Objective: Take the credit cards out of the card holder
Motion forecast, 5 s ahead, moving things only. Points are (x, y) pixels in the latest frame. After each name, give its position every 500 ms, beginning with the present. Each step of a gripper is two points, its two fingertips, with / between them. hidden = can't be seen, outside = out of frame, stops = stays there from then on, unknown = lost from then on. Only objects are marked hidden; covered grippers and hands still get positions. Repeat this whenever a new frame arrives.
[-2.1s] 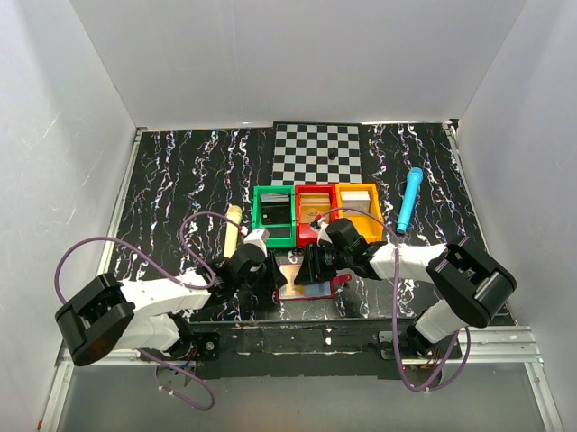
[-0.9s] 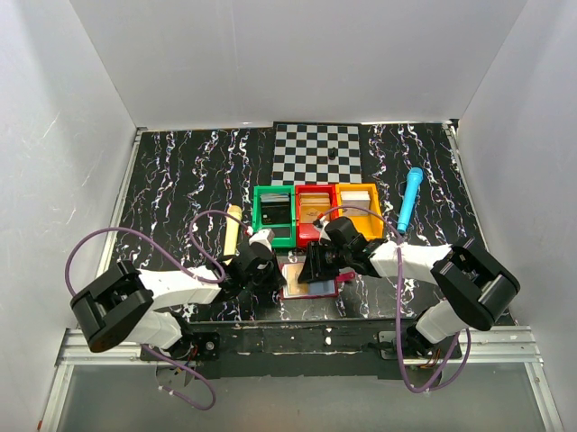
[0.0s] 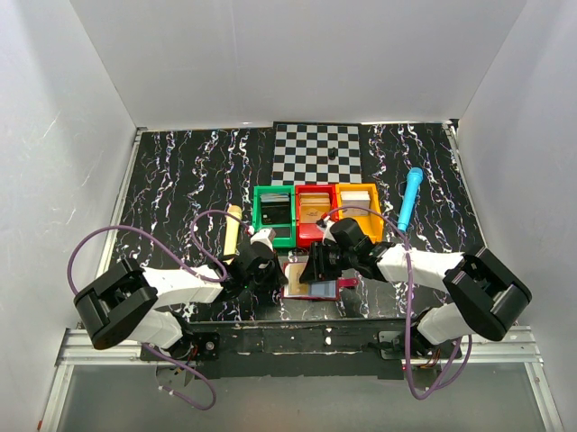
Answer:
gold credit card: (299, 279) (301, 278) (302, 276) (302, 276) (302, 276) (303, 275) (308, 274) stops
robot's right gripper: (300, 280)/(306, 280) (299, 277)/(306, 277) (298, 274)/(304, 275) (298, 277)/(304, 278) (300, 277)/(306, 278) (301, 276)/(307, 278) (305, 276)/(309, 277) (309, 275)/(312, 276) (311, 276)/(313, 276) stops

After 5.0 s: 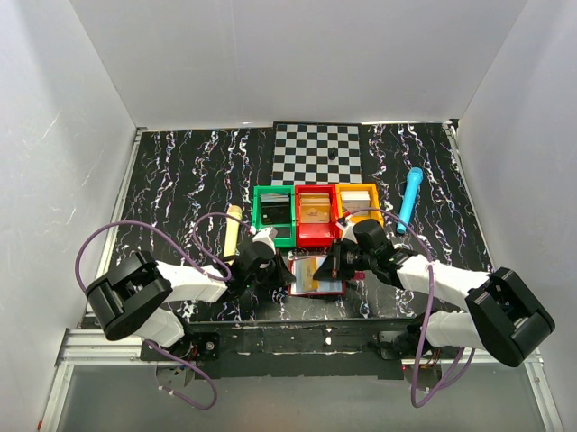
gold credit card: (312, 274) (315, 274) (319, 275) (326, 272) (325, 267) (321, 299) (320, 300) (320, 299) (318, 291) (317, 283) (317, 281)
robot's left gripper: (292, 278)/(294, 278) (292, 278)/(294, 278) (291, 279)/(292, 279) (277, 275)/(298, 274) (279, 243)/(298, 256) (303, 269)/(305, 291) (305, 286)/(304, 295) (306, 291)/(305, 293) (302, 286)/(302, 288) (302, 277)/(302, 279) (302, 278)/(302, 279)
robot's right gripper: (314, 276)/(314, 276) (318, 276)/(318, 276) (324, 276)/(324, 276) (331, 273)/(331, 273) (331, 269)/(331, 269) (327, 299)/(327, 299) (325, 299)/(325, 299) (325, 298)/(325, 298) (332, 273)/(339, 260) (319, 273)/(323, 268) (318, 275)/(321, 270)

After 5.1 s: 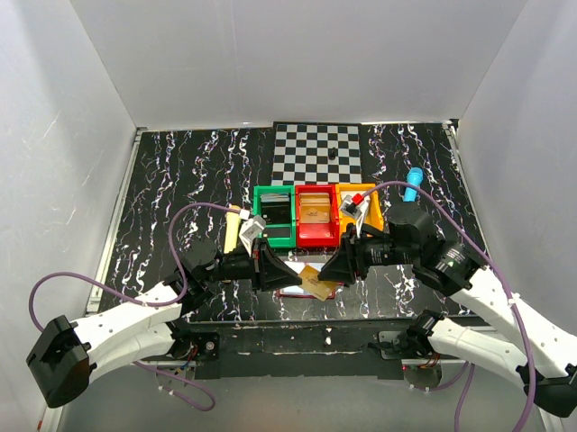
gold credit card: (316, 282) (316, 282) (316, 282) (317, 282) (318, 283) (319, 281) (321, 278) (328, 249) (322, 229) (314, 212) (314, 214)
robot's left gripper: (302, 278)/(303, 279) (303, 277)/(303, 279) (303, 277)/(303, 279) (303, 277)/(303, 279) (303, 278)/(303, 279) (303, 278)/(303, 280) (299, 268)/(303, 284) (275, 249)/(289, 259) (265, 250)/(275, 250) (255, 244)/(266, 241) (258, 244)/(269, 241)
robot's right gripper: (317, 276)/(320, 270) (317, 277)/(320, 271) (318, 277)/(321, 272) (319, 274)/(320, 274) (319, 275)/(320, 273) (319, 274)/(319, 273) (321, 272)/(321, 272) (331, 235)/(331, 235) (316, 227)/(316, 227) (319, 209)/(319, 209) (317, 211)/(317, 211)

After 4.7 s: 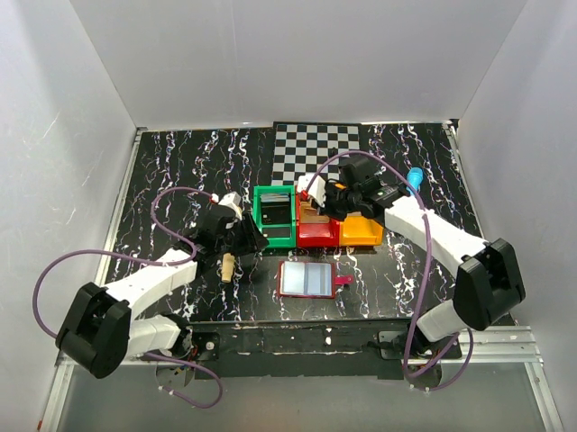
gold credit card: (314, 212) (315, 215) (316, 218) (316, 218) (316, 217) (316, 217) (316, 217) (316, 217) (315, 221) (315, 227) (315, 230)
robot's right gripper: (317, 210)/(317, 210) (314, 208)/(314, 208) (312, 217)/(312, 217) (311, 218)/(311, 218) (311, 217)/(311, 217) (312, 216)/(312, 216) (313, 214)/(313, 214) (314, 213)/(314, 212) (314, 214)/(314, 211) (315, 213)/(315, 209) (315, 182)/(319, 174)

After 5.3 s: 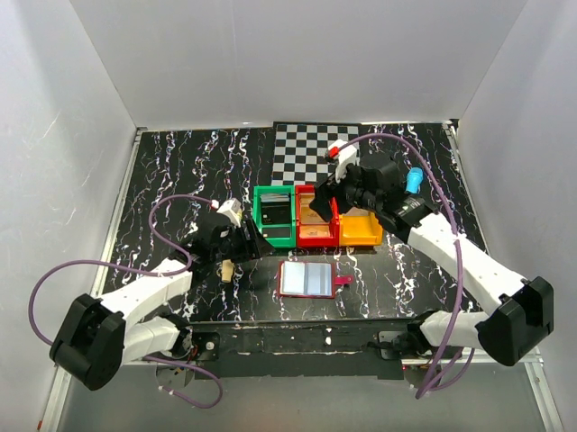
robot's left gripper: (256, 251)/(273, 247) (269, 264)/(286, 264) (278, 280)/(295, 281) (279, 281)/(296, 282) (284, 276)/(301, 278) (294, 274)/(313, 276) (298, 276)/(316, 279) (305, 271)/(323, 275) (305, 270)/(323, 274) (305, 270)/(322, 273) (305, 273)/(318, 275)
robot's right gripper: (310, 204)/(331, 187) (340, 256)/(365, 255) (344, 276)/(360, 278) (344, 279)/(353, 279) (345, 279)/(345, 279) (338, 272)/(338, 272) (335, 273)/(335, 273) stops

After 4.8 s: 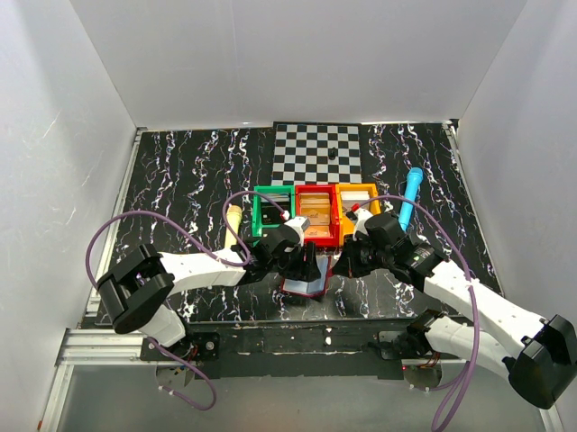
robot's left gripper: (305, 272)/(320, 275) (302, 271)/(320, 275) (306, 270)/(322, 274) (308, 271)/(322, 274) (307, 271)/(321, 274) (302, 268)/(317, 272) (297, 268)/(314, 272) (293, 263)/(313, 267) (298, 268)/(317, 272) stops

